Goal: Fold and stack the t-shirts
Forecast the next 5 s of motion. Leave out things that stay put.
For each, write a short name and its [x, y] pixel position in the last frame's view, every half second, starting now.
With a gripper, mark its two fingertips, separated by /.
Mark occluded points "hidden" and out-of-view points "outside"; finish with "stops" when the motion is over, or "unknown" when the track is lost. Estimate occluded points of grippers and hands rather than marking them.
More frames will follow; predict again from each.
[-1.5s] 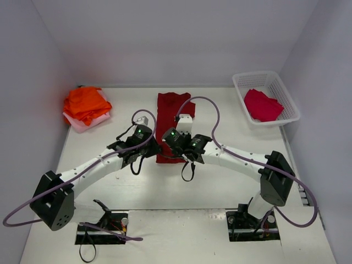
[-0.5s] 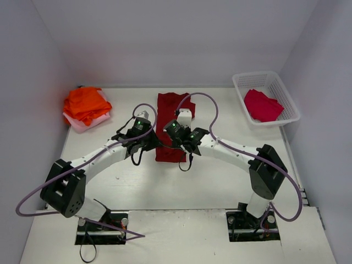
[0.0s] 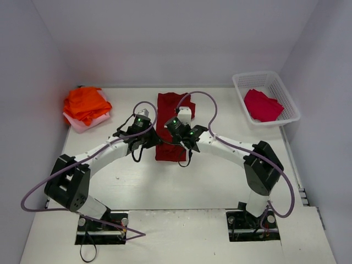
robot's left gripper: [161, 142]/[161, 142] [161, 139]/[161, 139] [162, 139]/[162, 139] [162, 137]/[162, 137] [154, 139]/[166, 135] [148, 134]/[161, 129] [140, 146]/[153, 140] [147, 158]/[160, 153] [130, 155]/[143, 148] [109, 153]/[122, 143] [107, 152]/[120, 142]
robot's right gripper: [178, 140]/[178, 140] [178, 137]/[179, 137] [178, 137]/[179, 137] [179, 136]/[180, 136] [175, 133]/[188, 133] [178, 132]/[193, 132] [175, 152]/[191, 151] [175, 159]/[190, 157] [173, 167]/[186, 160] [168, 170]/[179, 160] [164, 182]/[173, 171]

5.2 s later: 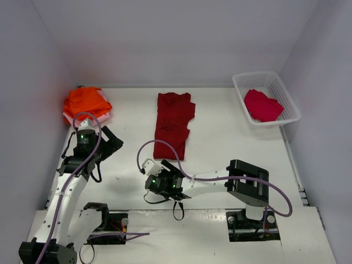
robot's left gripper: [108, 152]/[120, 142] [109, 152]/[121, 143] [109, 153]/[122, 143] [110, 153]/[123, 144] [111, 154]/[123, 145] [112, 153]/[124, 144] [113, 153]/[124, 144] [113, 153]/[125, 144] [114, 154]/[125, 144] [114, 155]/[125, 146] [114, 156]/[125, 147]
robot's right gripper: [163, 182]/[172, 171] [160, 177]/[168, 166] [162, 169]/[171, 160] [166, 166]/[174, 157] [168, 163]/[175, 154] [170, 159]/[177, 151] [171, 157]/[175, 151] [174, 155]/[175, 154] [176, 156]/[176, 155] [173, 149]/[173, 149] [170, 143]/[170, 143]

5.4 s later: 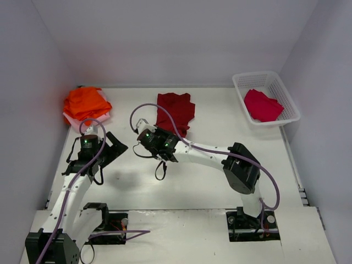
dark red t-shirt: [174, 118] [173, 118] [172, 122] [169, 126] [167, 130] [166, 131] [165, 131] [165, 130] [164, 128] [165, 128] [164, 135]
robot's right gripper: [169, 134]/[170, 134] [170, 127]/[170, 127] [167, 134]/[167, 133] [165, 146]/[165, 146] [168, 137]/[168, 137] [166, 129]/[166, 129] [167, 126]/[168, 126] [166, 123]/[166, 122] [167, 119]/[167, 118] [166, 118]/[167, 118] [161, 134]/[161, 133]

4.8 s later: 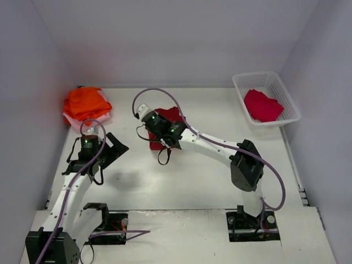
dark red t-shirt: [166, 129] [163, 144] [160, 152] stops
robot's left gripper: [115, 158]/[126, 148] [113, 160]/[124, 151] [112, 164]/[123, 154] [113, 163]/[124, 153] [113, 162]/[124, 153] [113, 162]/[124, 153] [114, 164]/[125, 154] [114, 163]/[125, 154] [114, 163]/[125, 153] [123, 147]/[133, 138] [145, 144]/[156, 137]
robot's right gripper: [165, 125]/[165, 124] [160, 141]/[161, 141] [163, 146]/[163, 146] [162, 139]/[162, 139] [158, 139]/[158, 138] [155, 135]/[155, 135] [150, 140]/[159, 129] [151, 136]/[163, 122] [151, 146]/[167, 131] [161, 151]/[179, 138] [164, 149]/[183, 138]

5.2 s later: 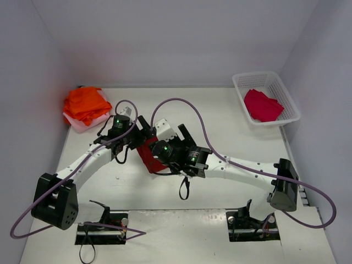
robot's left gripper: [146, 141]/[157, 134] [153, 139]/[163, 131] [151, 147]/[161, 140] [146, 145]/[157, 138] [140, 140]/[152, 133] [135, 154]/[147, 145] [134, 162]/[145, 154] [135, 165]/[145, 156] [137, 163]/[147, 154] [138, 160]/[149, 152] [144, 156]/[151, 147]
robot's right gripper: [165, 149]/[184, 138] [166, 149]/[185, 138] [166, 149]/[184, 138] [165, 150]/[183, 139] [165, 151]/[183, 140] [168, 141]/[186, 133] [161, 146]/[178, 138] [160, 148]/[176, 140] stops

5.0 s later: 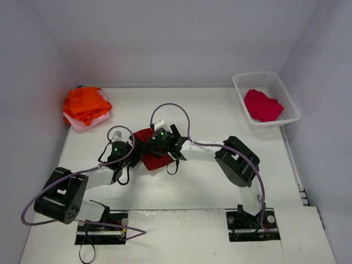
dark red t-shirt: [156, 148] [160, 144] [161, 143] [162, 142] [161, 143] [157, 149] [149, 151] [143, 143] [136, 139] [135, 119] [129, 107]
robot's left gripper: [143, 156]/[151, 147] [150, 151]/[155, 142] [152, 149]/[156, 144] [156, 149]/[157, 147] [155, 150]/[156, 149] [145, 155]/[146, 154] [138, 156]/[140, 154] [135, 144]/[137, 143] [129, 140]/[131, 139] [131, 116]/[133, 115] [123, 102]/[125, 101]
robot's right gripper: [159, 150]/[174, 141] [162, 147]/[178, 138] [164, 146]/[179, 137] [166, 145]/[181, 136] [166, 145]/[182, 137] [168, 146]/[183, 138] [175, 146]/[191, 138] [178, 147]/[194, 139] [180, 149]/[196, 141] [181, 150]/[197, 143] [184, 150]/[200, 143]

